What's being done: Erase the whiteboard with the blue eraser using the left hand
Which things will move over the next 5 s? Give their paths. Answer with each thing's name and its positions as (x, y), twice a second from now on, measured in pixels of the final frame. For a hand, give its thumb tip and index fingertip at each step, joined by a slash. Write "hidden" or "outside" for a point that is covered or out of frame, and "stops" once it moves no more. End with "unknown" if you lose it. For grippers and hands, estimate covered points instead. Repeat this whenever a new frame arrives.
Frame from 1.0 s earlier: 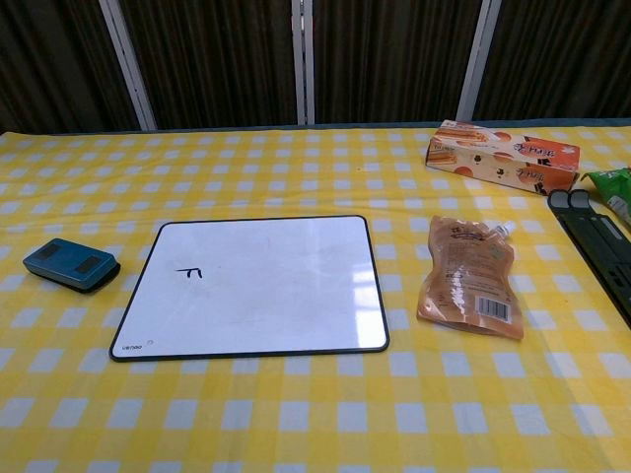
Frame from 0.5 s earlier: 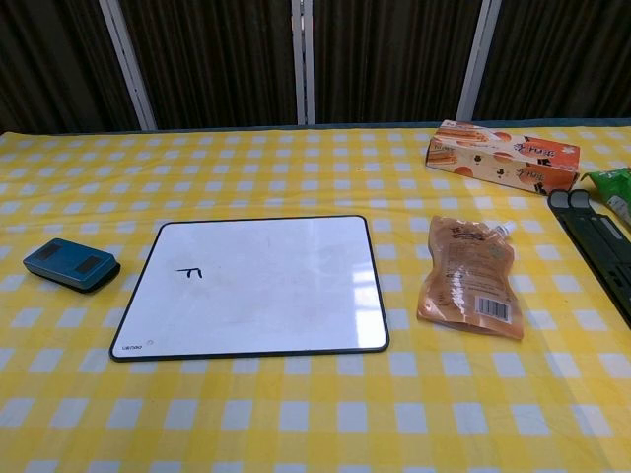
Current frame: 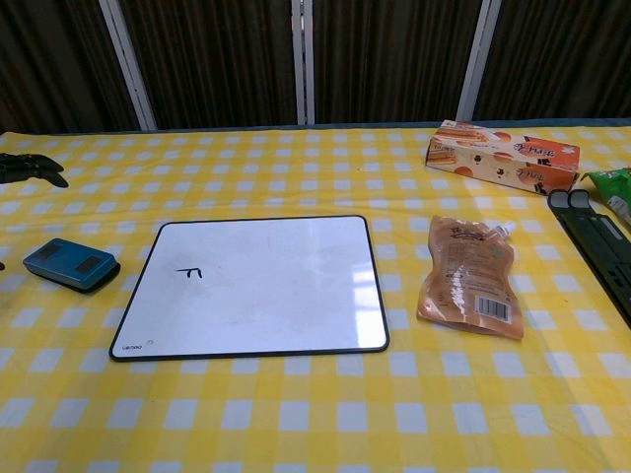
blue eraser: (72, 265) (72, 265) (67, 270) (121, 241) (176, 247) (213, 270) (228, 280) (208, 262) (217, 272) (232, 285) (200, 253)
left robot hand: (3, 267)/(66, 185) (56, 286)/(111, 227) (65, 291)/(101, 250) (119, 260)/(145, 219) (178, 264)/(198, 225) (219, 287)/(236, 250) (238, 297)/(253, 261) (221, 278)/(232, 243) (230, 288)/(242, 253) (244, 303)/(257, 265) (215, 268)/(223, 235)

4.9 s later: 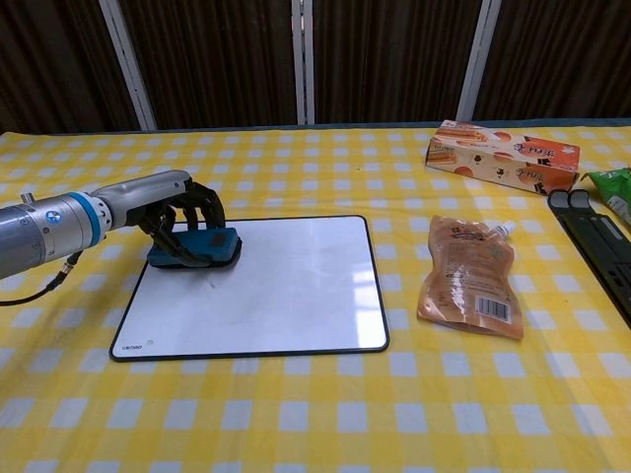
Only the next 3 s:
blue eraser: (194, 248) (223, 272) (240, 298) (183, 257) (103, 246) (81, 262) (81, 262)
left robot hand: (209, 263)/(217, 231) (237, 289)/(247, 254) (252, 314)/(267, 279) (197, 273)/(209, 239) (118, 263)/(132, 231) (83, 265)/(132, 183) (11, 219)/(45, 110)

